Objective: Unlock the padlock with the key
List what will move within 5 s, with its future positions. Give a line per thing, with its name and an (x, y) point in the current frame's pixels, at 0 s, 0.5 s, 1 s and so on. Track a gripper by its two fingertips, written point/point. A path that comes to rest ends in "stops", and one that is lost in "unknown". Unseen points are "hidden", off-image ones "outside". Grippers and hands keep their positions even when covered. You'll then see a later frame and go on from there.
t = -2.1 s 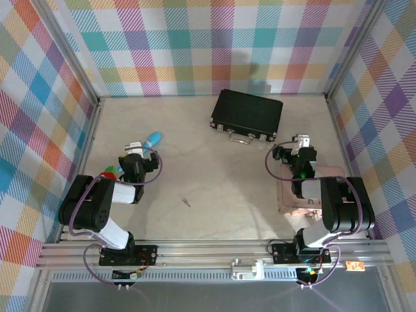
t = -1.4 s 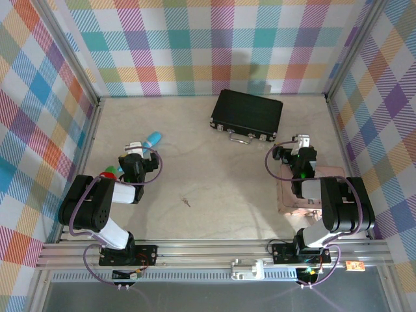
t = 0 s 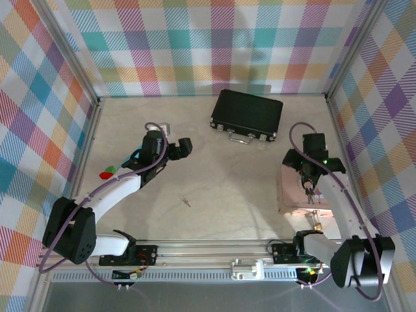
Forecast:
pink tin box: (310, 190) (299, 184) (262, 169) (253, 168) (246, 168) (232, 166) (212, 157) (205, 152) stops
brass padlock: (317, 222) (304, 215) (268, 198) (259, 195) (252, 195) (238, 193) (218, 185) (211, 180) (211, 180) hidden hidden
robot's left gripper: (165, 145)/(186, 141) (166, 146)/(186, 140) (159, 146)/(179, 139) (172, 152)/(191, 146) (205, 158)/(223, 154) (204, 154)/(222, 149) (180, 148)/(200, 142) (169, 143)/(189, 136) (147, 142)/(167, 133) (132, 153)/(150, 141) (128, 157)/(144, 143)
robot's right gripper: (290, 160)/(309, 169) (274, 175)/(289, 180) (232, 157)/(245, 161) (240, 144)/(258, 146) (266, 161)/(285, 165) (249, 167)/(263, 172) (226, 152)/(239, 156) (220, 145)/(236, 149) (195, 182)/(210, 175) (180, 200)/(191, 193) (185, 199)/(189, 196)

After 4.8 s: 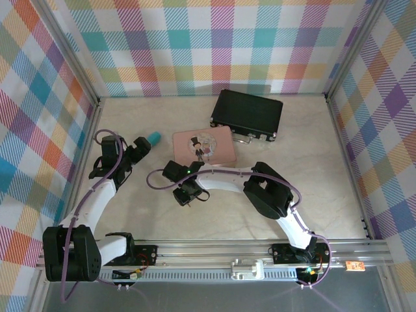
small silver key: (186, 202) (190, 205) (194, 204) (197, 203) hidden (198, 203) hidden hidden (207, 148) (204, 148) (202, 148)
robot's left gripper: (128, 158)/(144, 144) (129, 156)/(145, 142) (156, 146)/(166, 132) (154, 147)/(165, 132) (143, 152)/(155, 136) (143, 155)/(157, 139) (145, 153)/(158, 138) (169, 149)/(177, 135) (202, 153)/(200, 135) (207, 151)/(202, 132) (205, 145)/(203, 136)
robot's right gripper: (183, 200)/(190, 195) (188, 196)/(189, 196) (204, 157)/(204, 157) (191, 197)/(201, 193) (198, 202)/(207, 199) (199, 200)/(203, 199) (205, 195)/(205, 195) (213, 160)/(213, 160) (210, 146)/(210, 146) (204, 143)/(205, 143) (203, 143)/(203, 143)

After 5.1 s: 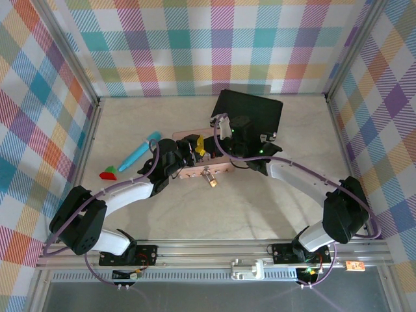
small silver key: (202, 148) (200, 133) (203, 130) (205, 131) (204, 134) (202, 134) (200, 134) (201, 139) (200, 142) (198, 143) (206, 138)
robot's left gripper: (204, 144)/(203, 138) (200, 136)/(200, 135) (202, 124)/(202, 124) (205, 125)/(205, 125) (206, 127)/(206, 127) (205, 129)/(207, 127) (191, 133)/(197, 127) (195, 140)/(200, 134) (197, 139)/(200, 136) (196, 137)/(197, 137) (202, 128)/(202, 128)
robot's right gripper: (203, 143)/(203, 143) (205, 141)/(212, 139) (207, 145)/(210, 144) (205, 142)/(207, 141) (203, 142)/(204, 141) (203, 142)/(203, 142) (208, 142)/(208, 142) (205, 149)/(205, 149) (203, 145)/(203, 145) (201, 148)/(206, 142) (221, 139)/(227, 136)

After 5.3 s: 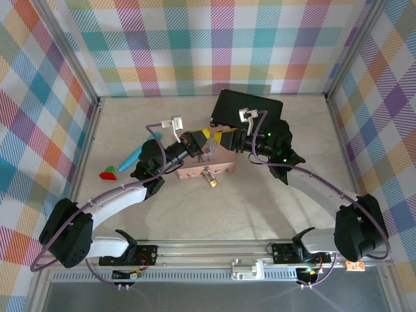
small silver key: (211, 134) (210, 134) (210, 135) (209, 135) (209, 135) (209, 135) (208, 135) (211, 139) (224, 147) (235, 154) (239, 158)
robot's left gripper: (208, 129)/(208, 129) (209, 130)/(209, 130) (207, 130)/(208, 130) (207, 129)/(207, 129) (206, 130)/(206, 130) (206, 130)/(206, 130) (206, 130)/(206, 130) (185, 132)/(196, 132) (193, 175)/(206, 172) (203, 185)/(215, 182) (212, 177)/(220, 176)
robot's right gripper: (216, 135)/(218, 133) (213, 133)/(213, 133) (212, 134)/(213, 134) (212, 135)/(212, 135) (211, 135)/(211, 135) (210, 135)/(210, 135) (210, 135)/(210, 135) (211, 138)/(211, 138) (227, 148)/(227, 148) (238, 153)/(238, 153) (245, 155)/(245, 155)

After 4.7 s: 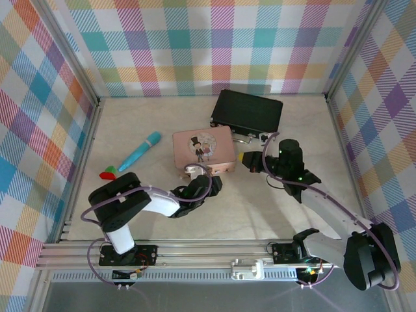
brass padlock: hidden hidden hidden (211, 177) (212, 174) (212, 172) (214, 171) stops
small silver key: (237, 157) (240, 159) (244, 162) (238, 175) (225, 182) stops
robot's left gripper: (209, 181)/(218, 179) (212, 177)/(218, 175) (213, 178)/(215, 177) (213, 176)/(215, 175) (215, 174)/(216, 172) (214, 173)/(215, 172) (216, 170)/(217, 169) stops
robot's right gripper: (240, 155)/(240, 155) (246, 156)/(246, 156) (247, 161)/(247, 161) (240, 176)/(240, 176) (228, 182)/(228, 182) (225, 179)/(225, 179) (227, 180)/(227, 180) stops

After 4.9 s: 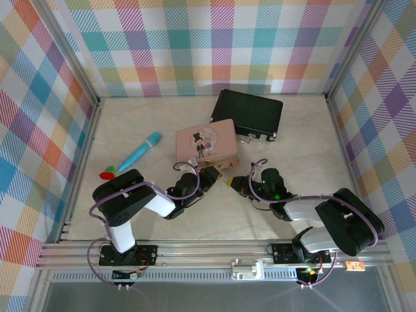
pink tin box: (207, 146) (208, 146) (209, 147) (210, 149) (211, 150) (211, 150) (210, 150) (212, 150) (214, 150) (215, 152) (197, 155)
brass padlock: (216, 170) (217, 170) (217, 170) (216, 170) (216, 170) (215, 170) (213, 170) (215, 171) (218, 171) (216, 172) (205, 173)
small silver key: (226, 181) (224, 179) (224, 178) (224, 178) (225, 177) (224, 176) (222, 175) (224, 174) (225, 173) (224, 174) (215, 173)
robot's left gripper: (217, 169)/(218, 168) (219, 169)/(220, 168) (219, 169)/(220, 168) (219, 168)/(220, 166) (218, 168)/(219, 167) (218, 168)/(218, 166) (215, 170)/(216, 168) (216, 169)/(216, 168) (221, 171)/(222, 169) (223, 170)/(223, 169) (206, 168)/(207, 167)
robot's right gripper: (228, 182)/(228, 182) (228, 180)/(228, 180) (227, 179)/(227, 179) (228, 178)/(228, 178) (227, 178)/(227, 178) (226, 177)/(226, 177) (225, 176)/(225, 176) (225, 175)/(225, 175) (226, 173)/(226, 173) (227, 173)/(227, 173) (220, 171)/(220, 171)

